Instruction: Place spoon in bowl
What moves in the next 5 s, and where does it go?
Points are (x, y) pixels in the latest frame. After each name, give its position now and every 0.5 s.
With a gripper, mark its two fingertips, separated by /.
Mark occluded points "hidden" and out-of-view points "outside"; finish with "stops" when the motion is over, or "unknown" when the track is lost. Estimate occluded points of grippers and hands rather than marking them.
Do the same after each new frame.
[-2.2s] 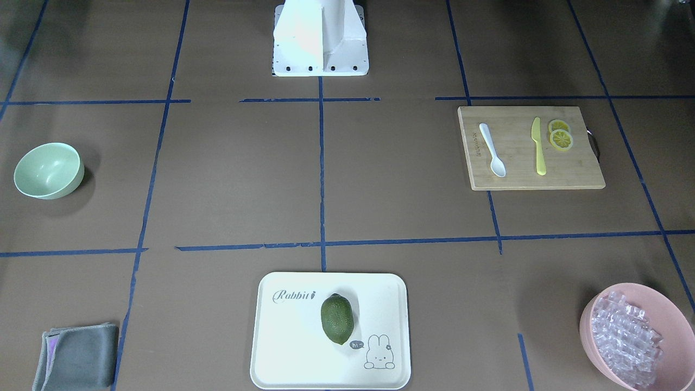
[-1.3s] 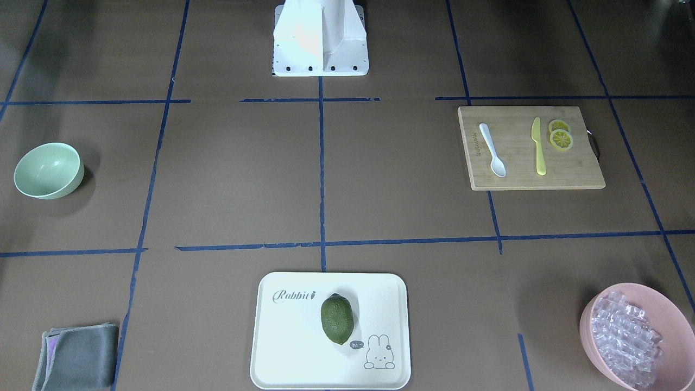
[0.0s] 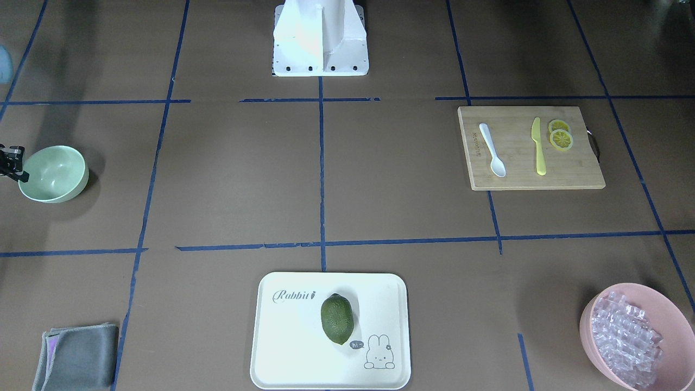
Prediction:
light green bowl: (53, 174) (115, 173) (177, 173) (240, 173) (303, 174) (324, 176) stops
robot's left gripper: outside outside outside outside outside outside outside outside outside outside outside/(688, 141)
robot's right gripper: (29, 179)/(27, 179) (50, 171)/(48, 171) (134, 177)/(132, 177) (235, 168)/(233, 168) (285, 168)/(284, 168) (303, 173)/(301, 172) (309, 171)/(299, 169) (306, 176)/(269, 169) (210, 183)/(165, 180) (69, 184)/(17, 190) outside

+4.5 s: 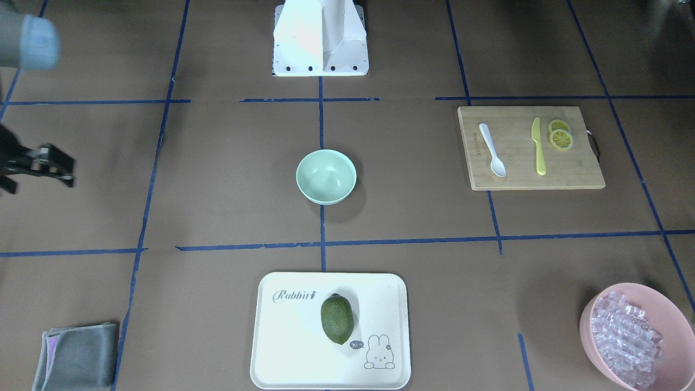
white plastic spoon: (493, 151) (493, 151) (493, 151) (493, 151) (493, 151) (493, 151) (493, 151) (493, 151) (493, 151) (483, 148) (455, 150)
robot's left gripper: outside outside/(689, 141) (653, 164)/(614, 153) (576, 167)/(540, 164) (528, 154)/(493, 154) (520, 149)/(486, 149) (512, 150)/(486, 150) (505, 151)/(486, 151) (498, 151)/(490, 151) (493, 149)/(487, 148) (446, 144)/(440, 143)
robot's right gripper: (72, 185)/(20, 191) outside outside stops

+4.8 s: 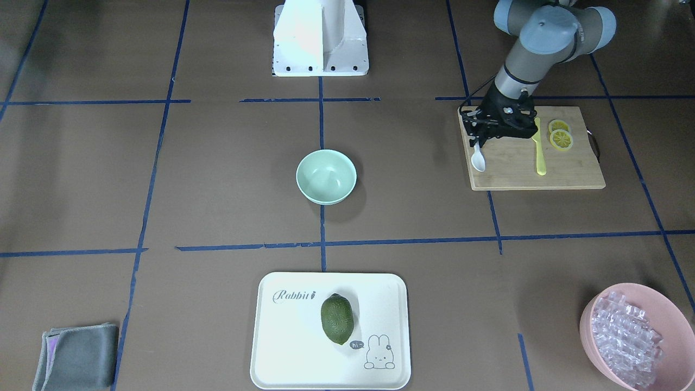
white plastic spoon: (477, 147) (429, 153) (381, 160) (333, 167) stops
robot's left gripper: (477, 146)/(471, 145) (408, 142)/(402, 140) (345, 162)/(339, 160) (334, 168)/(320, 163) (357, 170)/(320, 157) (430, 172)/(391, 161) (568, 178)/(525, 165) outside/(668, 150) outside outside outside

